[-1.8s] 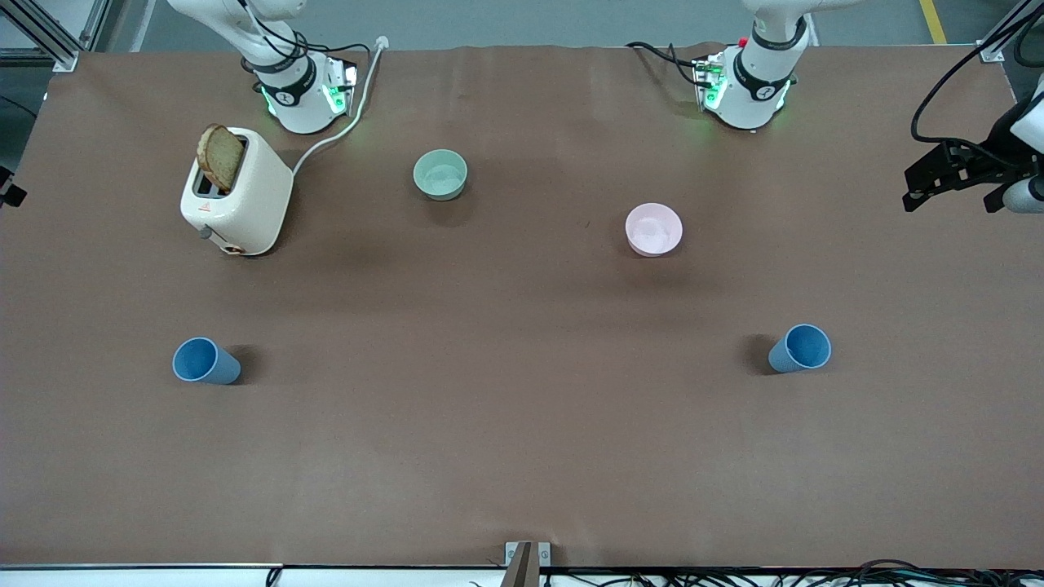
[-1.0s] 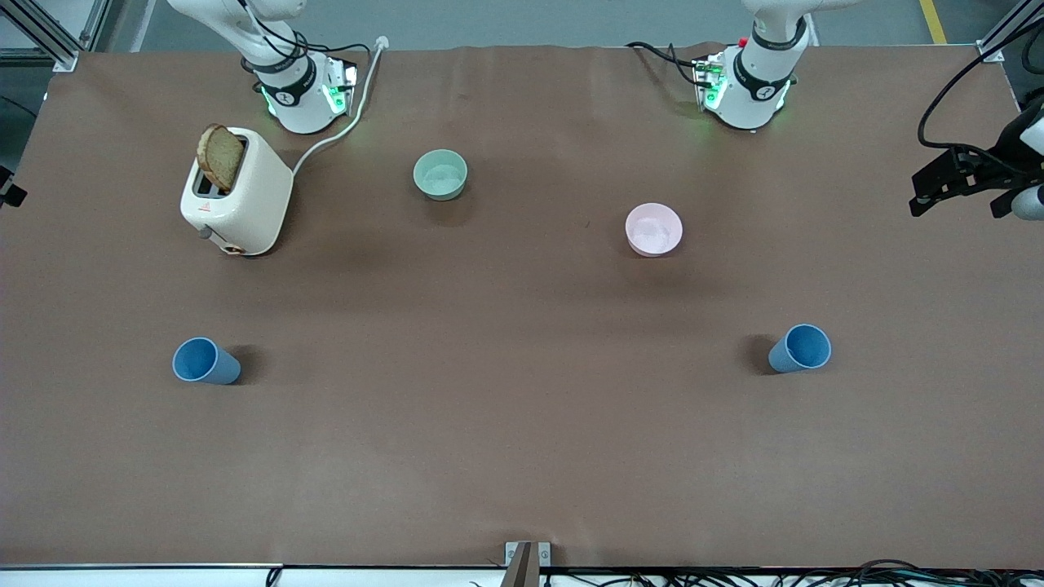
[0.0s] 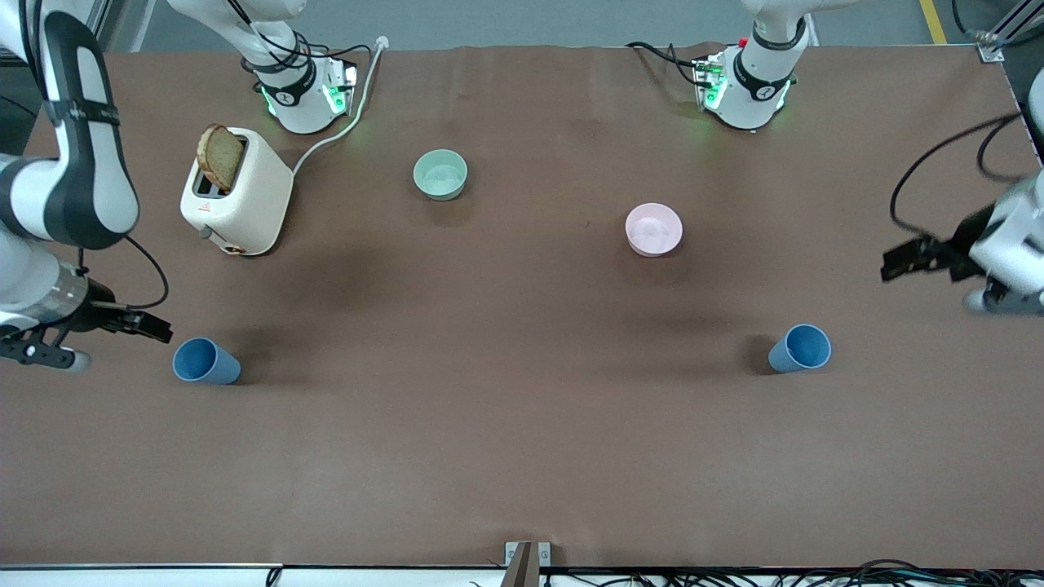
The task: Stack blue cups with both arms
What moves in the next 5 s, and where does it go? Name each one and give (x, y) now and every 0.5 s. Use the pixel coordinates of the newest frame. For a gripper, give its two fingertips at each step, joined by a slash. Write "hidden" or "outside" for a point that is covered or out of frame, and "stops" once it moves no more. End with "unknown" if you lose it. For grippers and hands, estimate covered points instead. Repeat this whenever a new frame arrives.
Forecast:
blue cup: (206, 360) (206, 360) (206, 360) (206, 360) (195, 357) (186, 349) (195, 333) (230, 329) (265, 326) (325, 315) (395, 302)
blue cup: (801, 349) (801, 349) (802, 348) (803, 347) (806, 349) (798, 348) (739, 337) (650, 326) (561, 315) (538, 312) (540, 313)
robot's left gripper: (887, 273)/(951, 274) (844, 344)/(892, 341) (824, 342)/(859, 340) (823, 342)/(839, 341) (833, 345)/(835, 345) (829, 347)/(832, 347) (760, 332)/(762, 332) (634, 303)/(637, 302) (565, 302)/(567, 302) (550, 305)/(556, 303) (578, 331)/(617, 320)
robot's right gripper: (116, 327)/(165, 337) (142, 346)/(187, 353) (157, 355)/(198, 360) (181, 360)/(187, 361) (177, 359)/(179, 359) (159, 348)/(162, 348) (165, 332)/(168, 332) (184, 330)/(187, 330) (238, 324)/(241, 325) (292, 316)/(295, 317) (367, 298)/(370, 299)

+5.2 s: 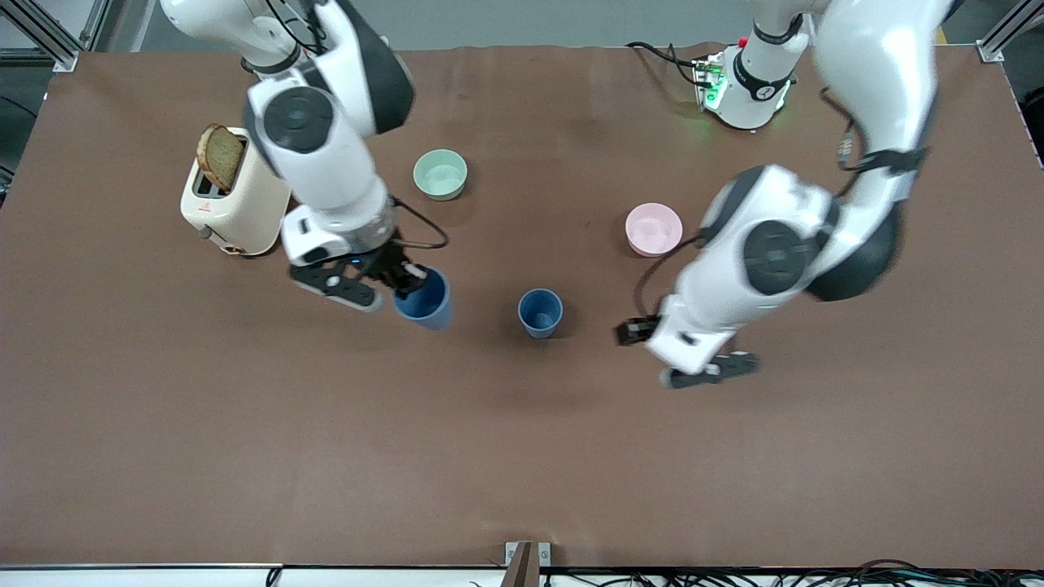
blue cup: (423, 298) (507, 302) (526, 302) (535, 300) (539, 302) (540, 307) stops
robot's left gripper: (627, 339)/(678, 329) (835, 325)/(903, 323) (899, 242)/(984, 237) (898, 236)/(976, 229) (892, 200)/(963, 188) (887, 189)/(957, 178) (884, 187)/(955, 179) (898, 188)/(971, 181) (892, 187)/(963, 181) (881, 186)/(951, 182) (880, 186)/(950, 182)
robot's right gripper: (402, 293)/(405, 294) (485, 295)/(487, 296) (503, 296)/(505, 297) (511, 295)/(513, 296) (514, 296)/(516, 296) (516, 298)/(520, 299) (512, 296)/(525, 301) (471, 295)/(516, 314) (303, 289)/(356, 317) (100, 252)/(163, 275) outside/(45, 208)

